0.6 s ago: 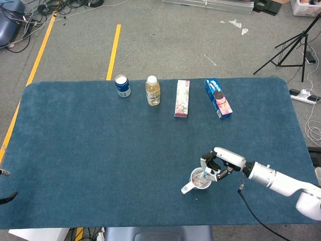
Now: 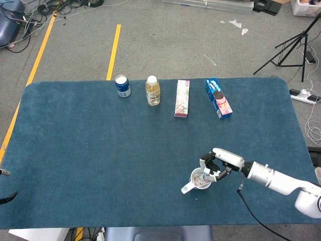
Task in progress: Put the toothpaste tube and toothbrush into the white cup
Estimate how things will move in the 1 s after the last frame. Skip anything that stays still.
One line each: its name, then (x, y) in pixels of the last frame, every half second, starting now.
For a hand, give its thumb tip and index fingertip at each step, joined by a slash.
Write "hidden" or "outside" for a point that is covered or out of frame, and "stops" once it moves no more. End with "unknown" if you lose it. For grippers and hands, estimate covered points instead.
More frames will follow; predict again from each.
right robot hand: (206, 177)/(204, 171) (206, 178)/(198, 169) (212, 176)/(204, 165)

